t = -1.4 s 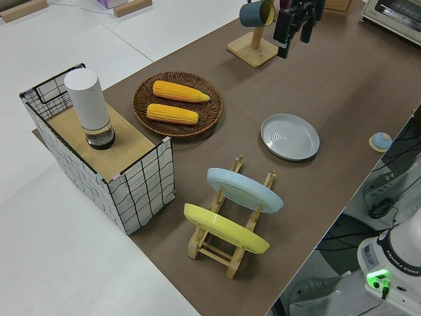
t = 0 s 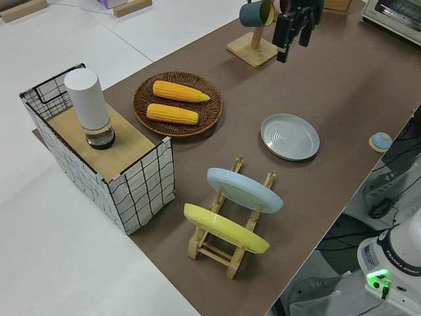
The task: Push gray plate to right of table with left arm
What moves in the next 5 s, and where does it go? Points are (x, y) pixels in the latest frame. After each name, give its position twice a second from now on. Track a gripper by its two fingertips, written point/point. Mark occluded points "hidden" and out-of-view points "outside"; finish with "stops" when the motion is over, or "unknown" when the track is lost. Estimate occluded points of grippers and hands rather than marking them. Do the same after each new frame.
black robot gripper: (281, 61)/(303, 45) (276, 70)/(298, 54) (271, 79)/(292, 63) (267, 87)/(288, 71) (264, 91)/(285, 75) (262, 95)/(283, 80) (260, 101)/(281, 85) (259, 108)/(279, 92) (258, 115)/(277, 99) (258, 128)/(277, 112) (259, 143)/(278, 126)

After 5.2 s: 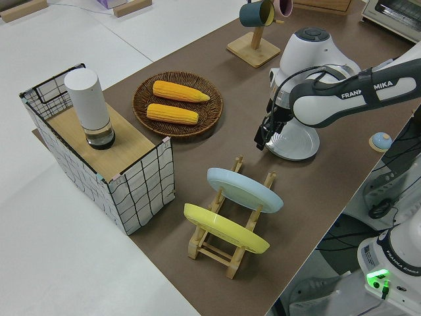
gray plate: (290, 137) (290, 137) (290, 136) (291, 135) (291, 133) (292, 128) (295, 123) (298, 119) (310, 110) (322, 100) (329, 94)
black robot gripper: (260, 149)/(278, 132) (262, 152)/(280, 136) (265, 153)/(280, 139) (269, 149)/(276, 143) (272, 147)/(274, 144) (275, 144)/(277, 142) (280, 140)/(282, 138) (285, 137)/(287, 134) (298, 126)/(301, 123) (312, 115)/(315, 112) (319, 109)/(324, 104)

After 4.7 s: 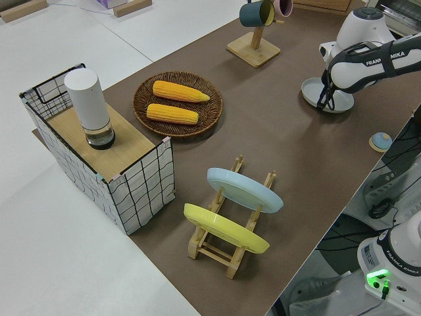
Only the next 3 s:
gray plate: (328, 95) (330, 92) (333, 89) stops
black robot gripper: (319, 110)/(322, 107) (320, 108)/(326, 101) (320, 106)/(331, 95) (320, 99)/(334, 85) (318, 81)/(334, 67) (313, 66)/(331, 52) (309, 55)/(329, 41)

